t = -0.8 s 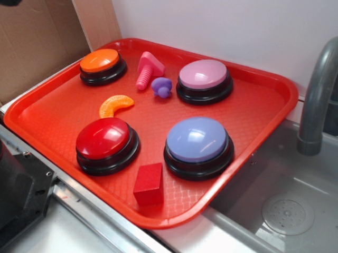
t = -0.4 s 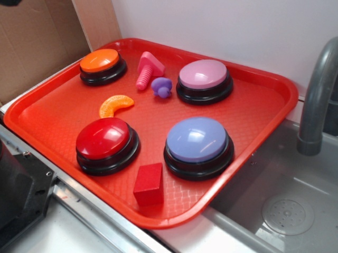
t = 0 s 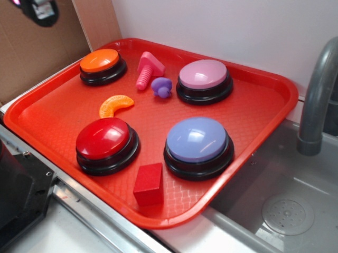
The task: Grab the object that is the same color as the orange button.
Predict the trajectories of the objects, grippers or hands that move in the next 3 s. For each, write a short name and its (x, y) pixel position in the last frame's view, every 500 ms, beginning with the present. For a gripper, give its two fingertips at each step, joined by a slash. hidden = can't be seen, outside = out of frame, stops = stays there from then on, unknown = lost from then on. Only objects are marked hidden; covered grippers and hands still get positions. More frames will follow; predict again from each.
orange toy fruit slice: (115, 105) (115, 105) (115, 105) (115, 105) (115, 105) (114, 84) (114, 62)
robot's right gripper: (35, 14)/(55, 27) (93, 45)/(108, 61) (112, 74)/(126, 90) (116, 94)/(132, 110) (119, 102)/(130, 114) (119, 103)/(129, 113) (114, 70)/(128, 77)

